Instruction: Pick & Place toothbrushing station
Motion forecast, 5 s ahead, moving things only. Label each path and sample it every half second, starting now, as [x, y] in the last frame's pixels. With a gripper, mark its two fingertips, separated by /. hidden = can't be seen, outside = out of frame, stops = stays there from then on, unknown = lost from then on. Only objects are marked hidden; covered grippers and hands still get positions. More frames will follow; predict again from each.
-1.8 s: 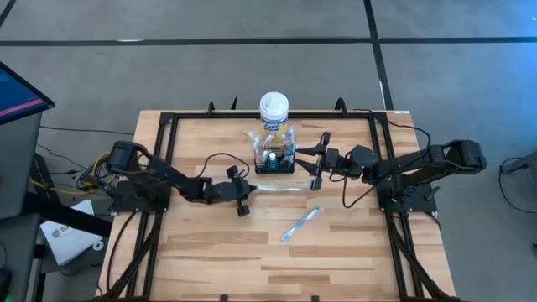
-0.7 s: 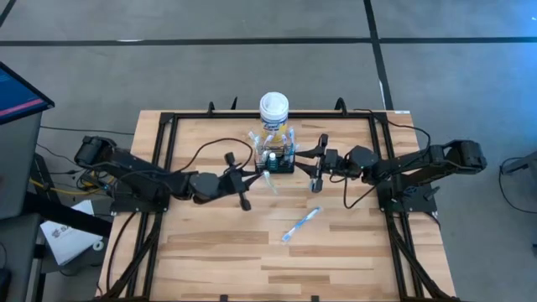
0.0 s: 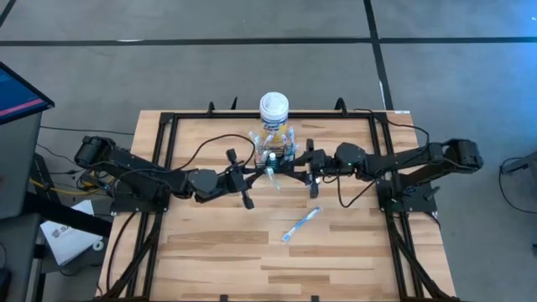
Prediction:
wrapped light green toothbrush: [274, 179] [273, 178] [272, 178] [272, 178] [272, 177] [274, 174] [286, 163] [288, 155] stops
robot's right gripper: [284, 173]/[284, 166] [268, 179]/[267, 172] [264, 179]/[264, 172] [264, 176]/[264, 175] [264, 175]/[264, 175] [267, 171]/[267, 170] [280, 158]/[280, 157] [285, 146]/[285, 146] [286, 140]/[286, 140] [283, 142]/[283, 142] [282, 143]/[282, 143]

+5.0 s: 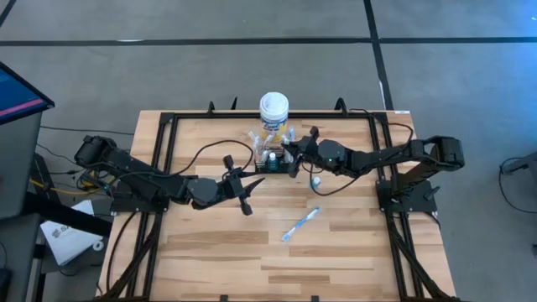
wrapped light green toothbrush: [285, 152] [287, 154] [288, 155] [291, 157] stops
robot's right gripper: [282, 143]/[282, 143] [284, 146]/[285, 144] [282, 150]/[285, 144] [286, 149]/[290, 141] [300, 157]/[303, 150] [312, 166]/[315, 159] [320, 183]/[322, 176] [321, 188]/[323, 181] [319, 188]/[321, 182] stops

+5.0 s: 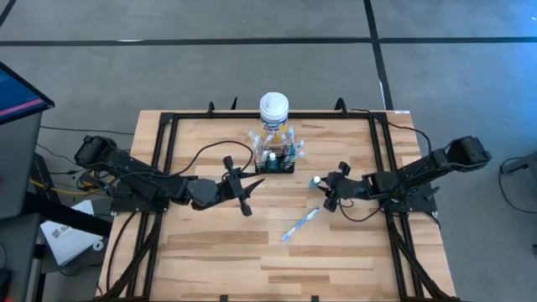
small teal mouthwash bottle: [315, 183] [313, 186] [308, 187] [303, 188] [299, 190] [296, 191] [292, 193] [290, 194] [289, 195] [287, 197] [283, 199]
robot's left gripper: [263, 173]/[265, 178] [263, 173]/[265, 178] [263, 173]/[265, 178] [267, 183]/[268, 188] [269, 188]/[270, 193] [275, 181]/[276, 186] [290, 190]/[291, 195] [290, 189]/[290, 196] [290, 186]/[291, 197] [290, 189]/[291, 199] [289, 192]/[289, 201]
robot's right gripper: [317, 186]/[320, 180] [311, 189]/[314, 183] [308, 186]/[309, 184] [301, 190]/[301, 187] [291, 195]/[292, 192] [287, 195]/[288, 192] [287, 197]/[287, 195] [286, 199]/[286, 196] [284, 202]/[284, 199] [283, 202]/[283, 200] [288, 205]/[288, 202]

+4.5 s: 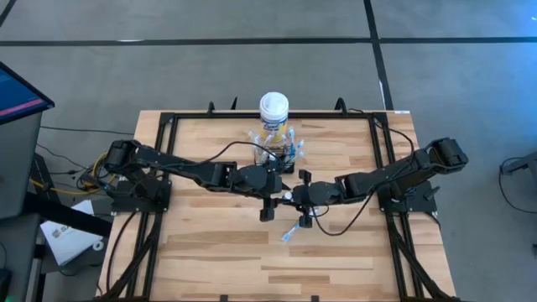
small teal mouthwash bottle: [287, 197] [283, 199] [279, 201] [276, 204] [276, 202] [276, 202] [277, 200] [275, 201] [278, 190] [274, 166] [272, 158]
robot's left gripper: [290, 189]/[291, 199] [289, 192]/[289, 201] [283, 196]/[283, 206] [283, 202]/[282, 211] [283, 201]/[283, 207] [284, 200]/[284, 204] [282, 199]/[282, 204] [277, 198]/[277, 203] [277, 187]/[277, 192] [272, 165]/[273, 169] [270, 150]/[272, 154]
robot's right gripper: [283, 202]/[283, 200] [288, 205]/[288, 202] [290, 207]/[290, 204] [284, 209]/[284, 206] [284, 209]/[284, 206] [284, 209]/[284, 205] [286, 208]/[285, 202] [293, 205]/[292, 199] [302, 206]/[302, 200] [295, 207]/[296, 202] [293, 207]/[293, 202]

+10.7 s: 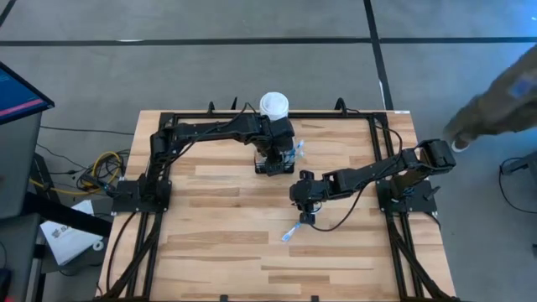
robot's left gripper: [278, 156]/[279, 160] [278, 155]/[278, 159] [277, 156]/[278, 160] [277, 157]/[278, 161] [277, 156]/[279, 161] [278, 156]/[279, 162] [277, 151]/[278, 156] [277, 145]/[278, 150] [267, 154]/[268, 160] [258, 174]/[258, 181] [255, 197]/[254, 203]
robot's right gripper: [292, 204]/[292, 198] [292, 204]/[292, 198] [292, 204]/[292, 199] [292, 204]/[292, 198] [292, 204]/[292, 199] [292, 204]/[292, 198] [292, 204]/[292, 198] [292, 204]/[292, 198] [291, 204]/[291, 199] [295, 218]/[294, 212] [297, 228]/[295, 222]

